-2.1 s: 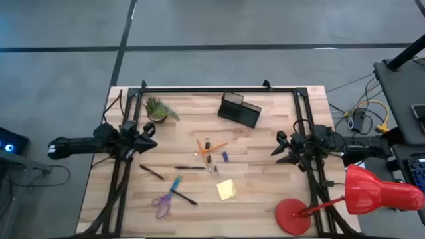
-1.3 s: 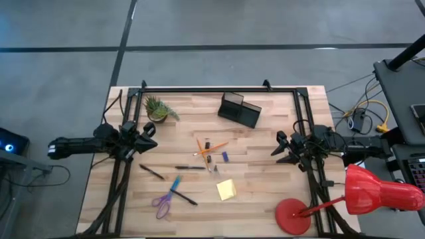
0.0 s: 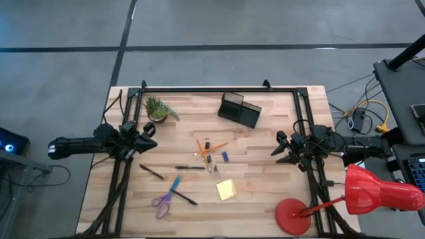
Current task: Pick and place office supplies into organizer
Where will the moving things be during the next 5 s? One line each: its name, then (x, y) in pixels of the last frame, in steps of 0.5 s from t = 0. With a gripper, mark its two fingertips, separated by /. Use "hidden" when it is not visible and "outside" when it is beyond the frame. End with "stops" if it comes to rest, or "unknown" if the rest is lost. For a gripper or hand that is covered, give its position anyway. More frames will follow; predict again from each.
robot's right gripper: (276, 162)/(271, 156) (276, 162)/(271, 156) (276, 162)/(271, 156) (276, 162)/(271, 156) (276, 162)/(271, 156) (276, 162)/(271, 156) (276, 162)/(271, 156) (276, 162)/(271, 156) (276, 162)/(271, 156) (268, 143)/(267, 138) (268, 132)/(268, 128)

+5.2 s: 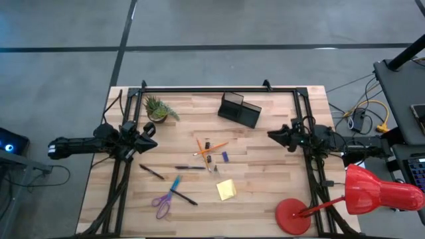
robot's right gripper: (268, 136)/(267, 134) (268, 136)/(267, 134) (268, 133)/(267, 130) (268, 133)/(267, 130) (268, 133)/(267, 130) (268, 133)/(267, 130) (268, 133)/(267, 130) (268, 133)/(267, 130) (268, 133)/(267, 130) (268, 133)/(267, 130) (270, 122)/(271, 121)

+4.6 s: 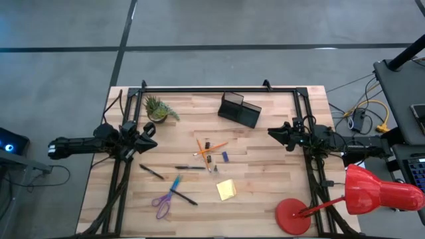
yellow sticky note pad: (226, 190) (226, 190) (226, 190) (226, 190) (226, 190) (226, 190) (223, 190) (221, 173) (246, 136) hidden hidden
small black binder clip: (216, 169) (216, 169) (216, 169) (216, 169) (216, 169) (216, 169) (216, 169) (212, 163) stops
robot's right gripper: (268, 133)/(267, 130) (271, 121)/(271, 120) (263, 124)/(263, 122) (247, 179)/(251, 176) (230, 192)/(237, 190) (231, 190)/(239, 187) (226, 195)/(231, 193) (229, 177)/(229, 177) (258, 133)/(258, 133) (255, 111)/(255, 111) (251, 105)/(251, 105)

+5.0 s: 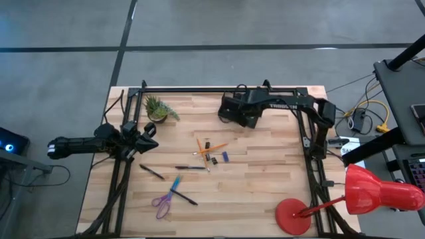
robot's right gripper: (251, 105)/(251, 105) (251, 109)/(251, 109) (252, 113)/(253, 112) (242, 123)/(244, 116) (225, 103)/(228, 97) (234, 85)/(235, 84) (228, 93)/(228, 93) (224, 80)/(224, 80) (231, 125)/(234, 121) (226, 156)/(234, 152) (221, 158)/(229, 154)

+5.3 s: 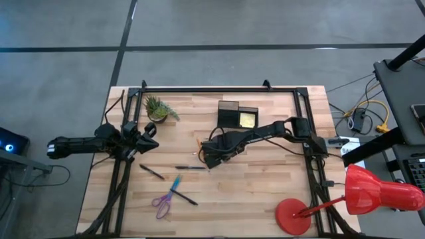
robot's right gripper: (218, 160)/(225, 156) (221, 157)/(226, 153) (220, 151)/(220, 150) (219, 144)/(220, 143) (217, 155)/(223, 150) (215, 155)/(220, 151) (216, 154)/(219, 152) (216, 156)/(219, 154) (216, 152)/(216, 151) (215, 150)/(216, 149) (214, 153)/(219, 149)

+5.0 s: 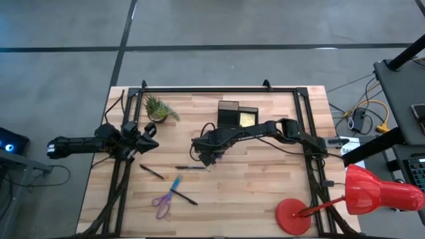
robot's right gripper: (214, 153)/(219, 149) (215, 154)/(218, 152) (216, 154)/(217, 152) (215, 153)/(216, 152) (209, 145)/(211, 144) (217, 112)/(218, 111) (226, 114)/(227, 112) (228, 119)/(229, 117) (224, 120)/(225, 117) (223, 126)/(225, 119) (216, 147)/(214, 141)

